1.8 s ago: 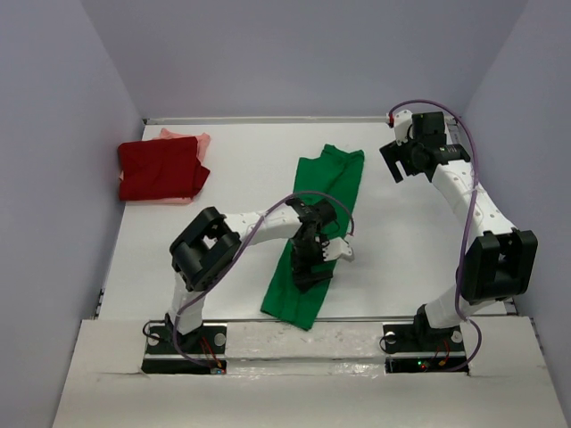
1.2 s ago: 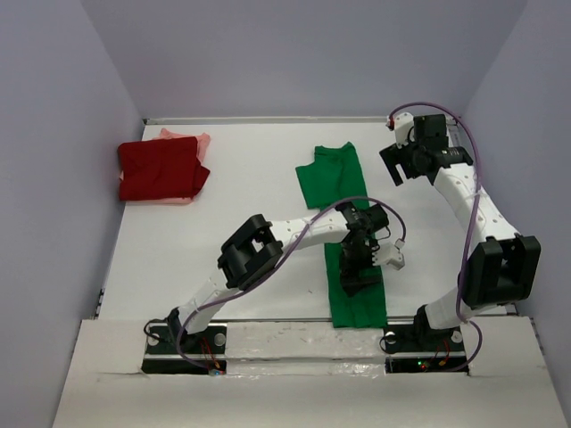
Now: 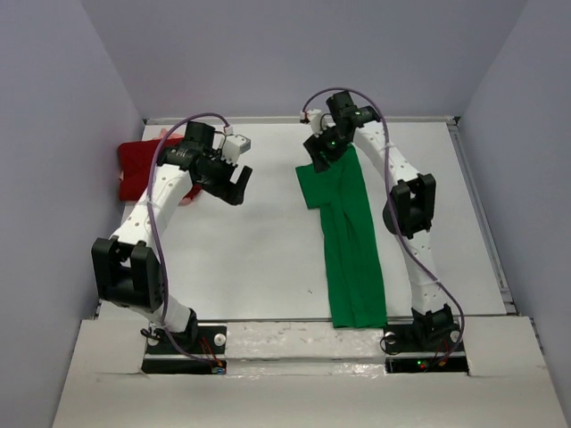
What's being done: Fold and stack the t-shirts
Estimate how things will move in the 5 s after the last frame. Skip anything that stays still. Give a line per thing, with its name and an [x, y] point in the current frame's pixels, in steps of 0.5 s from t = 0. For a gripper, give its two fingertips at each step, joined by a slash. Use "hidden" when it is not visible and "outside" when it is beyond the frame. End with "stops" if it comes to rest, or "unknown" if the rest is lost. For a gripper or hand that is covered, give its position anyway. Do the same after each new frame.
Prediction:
robot's left gripper: [219, 187]/[243, 201] [213, 190]/[238, 203] [213, 191]/[238, 204] [212, 193]/[237, 206] [211, 196]/[236, 209] stops
robot's right gripper: [315, 172]/[327, 160] [312, 196]/[320, 187] [309, 198]/[315, 190] [301, 205]/[306, 195] [302, 206]/[307, 195] [305, 199]/[305, 199] [308, 192]/[308, 192] [322, 166]/[322, 166] [335, 171]/[335, 171] [347, 176]/[347, 176] [353, 179]/[353, 179]

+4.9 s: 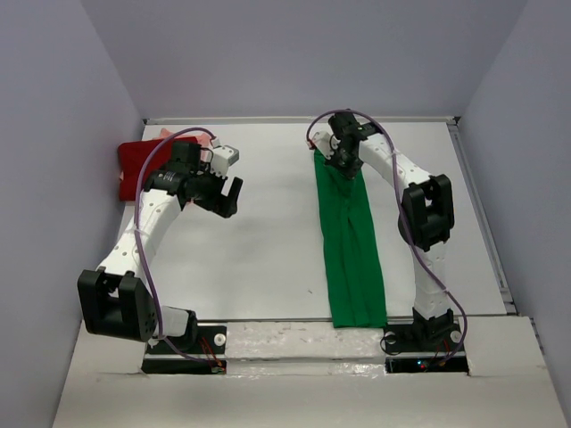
robot's right gripper: [351, 177]/[351, 177] [363, 179]/[363, 179] [369, 187]/[369, 187] [368, 193]/[374, 185] [373, 159]/[379, 152] [366, 170]/[371, 165] [363, 165]/[368, 160] [357, 167]/[362, 162] [350, 172]/[355, 165] [350, 176]/[355, 170] [355, 171]/[355, 171]

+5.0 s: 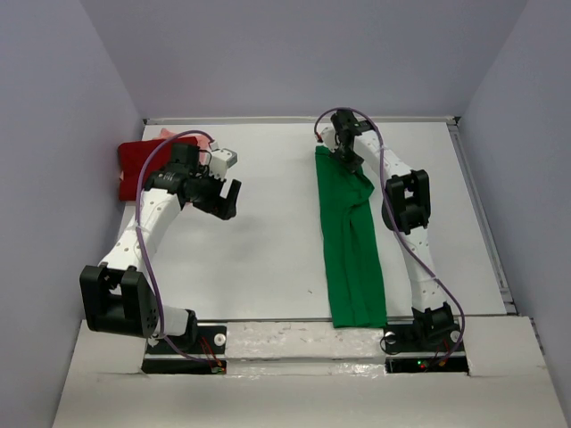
robot's right gripper: [356, 171]/[356, 171] [361, 164]/[362, 164] [364, 161]/[364, 161] [369, 164]/[369, 163] [369, 174]/[378, 161] [383, 170]/[391, 161] [389, 173]/[396, 169] [380, 177]/[387, 174] [377, 186]/[383, 183] [375, 186]/[381, 184] [378, 185]/[378, 185]

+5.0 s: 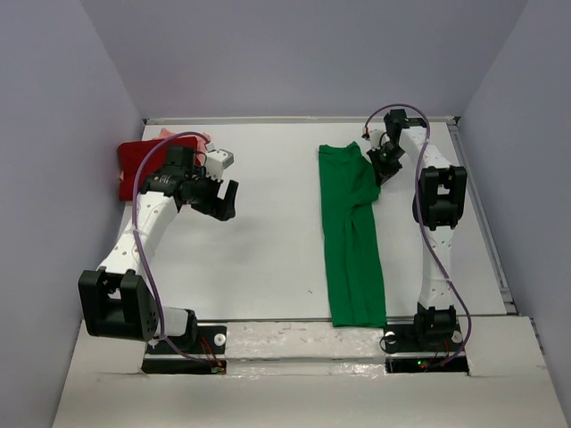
robot's right gripper: [378, 185]/[378, 185] [379, 176]/[379, 176] [374, 178]/[374, 178] [365, 180]/[365, 180] [354, 172]/[354, 172] [343, 185]/[343, 185] [344, 184]/[344, 184] [336, 182]/[336, 182] [330, 184]/[330, 184] [323, 190]/[329, 184] [320, 191]/[332, 178]

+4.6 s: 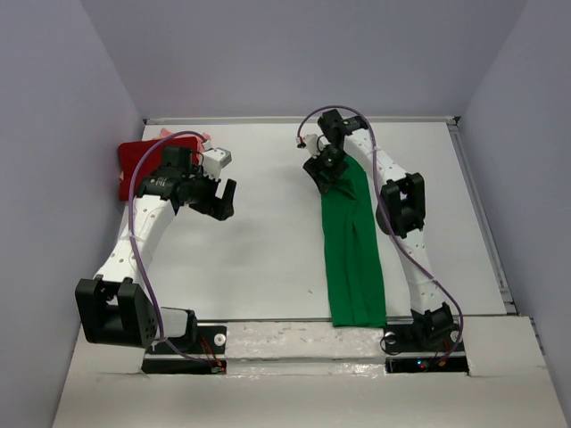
robot's right gripper: [320, 195]/[331, 183] [321, 185]/[334, 171] [345, 169]/[360, 155] [363, 182]/[376, 172] [356, 179]/[366, 172] [351, 183]/[361, 177] [351, 184]/[356, 181] [350, 188]/[354, 185] [352, 187]/[352, 187] [350, 186]/[350, 186] [347, 192]/[356, 186]

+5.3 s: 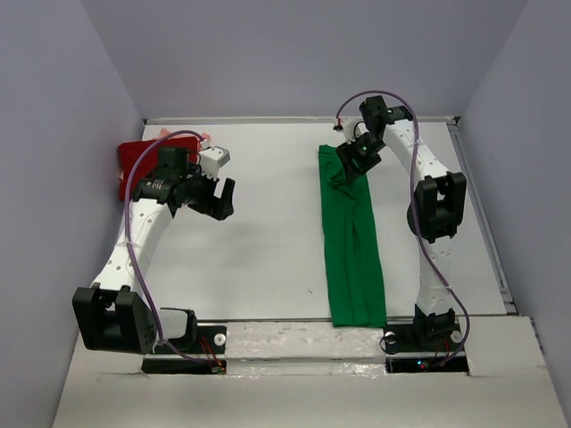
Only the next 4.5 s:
robot's right gripper: [346, 183]/[358, 175] [346, 188]/[357, 181] [347, 189]/[356, 183] [351, 188]/[351, 188] [351, 192]/[351, 192] [349, 202]/[349, 202] [334, 206]/[334, 206] [330, 213]/[336, 209] [319, 181]/[329, 171] [314, 202]/[321, 194]

